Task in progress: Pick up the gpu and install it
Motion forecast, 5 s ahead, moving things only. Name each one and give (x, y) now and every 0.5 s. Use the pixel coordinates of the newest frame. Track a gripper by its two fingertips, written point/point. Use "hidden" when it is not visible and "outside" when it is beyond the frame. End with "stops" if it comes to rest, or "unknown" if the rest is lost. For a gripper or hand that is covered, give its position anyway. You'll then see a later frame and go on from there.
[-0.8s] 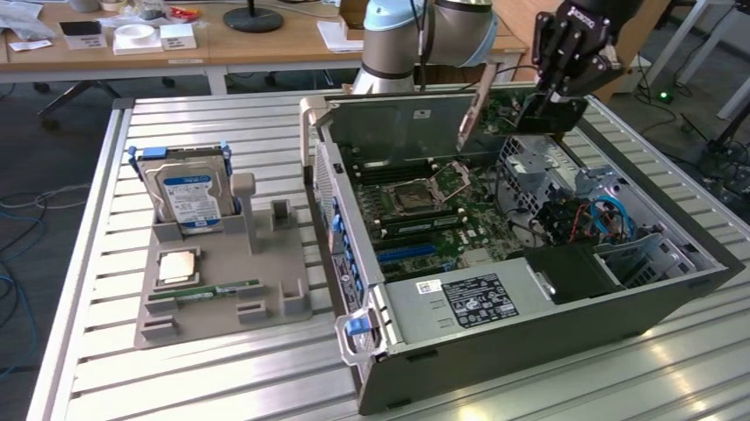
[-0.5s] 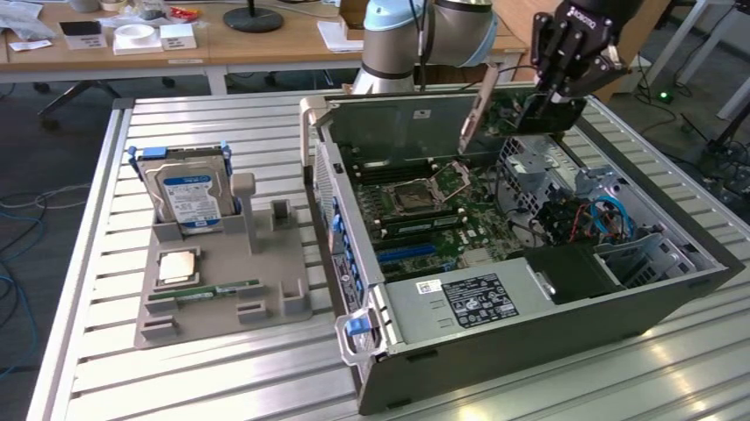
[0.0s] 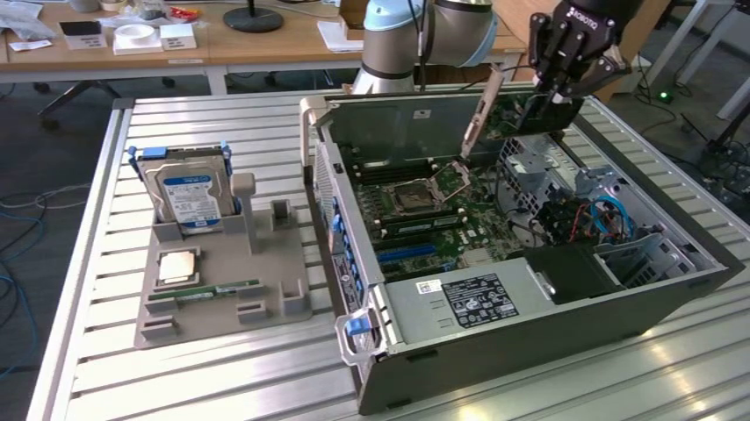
graphics card with metal bracket: (521, 113) (520, 114) (516, 116) (514, 118) (513, 119) (511, 121) (508, 125) (504, 128) (502, 129) (497, 129) (493, 130)
gripper: (471, 100)/(479, 108) (471, 100)/(479, 108) (468, 102)/(476, 110) (464, 105)/(472, 113) (464, 105)/(471, 113) (463, 106)/(471, 114) (459, 110)/(467, 118) (454, 114)/(462, 122) (453, 115)/(460, 123) (449, 115)/(456, 124) (444, 116)/(451, 125)

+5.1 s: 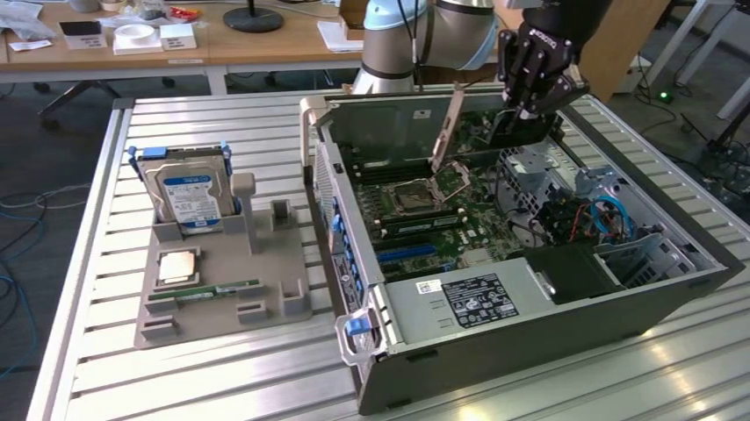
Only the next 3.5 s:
graphics card with metal bracket: (492, 130) (489, 132) (486, 135) (484, 137) (484, 139) (483, 143) (478, 149) (475, 153)
gripper: (443, 116)/(450, 125) (440, 118)/(448, 127) (436, 122)/(443, 131) (435, 124)/(442, 133) (436, 127)/(443, 136) (436, 132)/(443, 141) (430, 137)/(437, 146) (425, 143)/(432, 152)

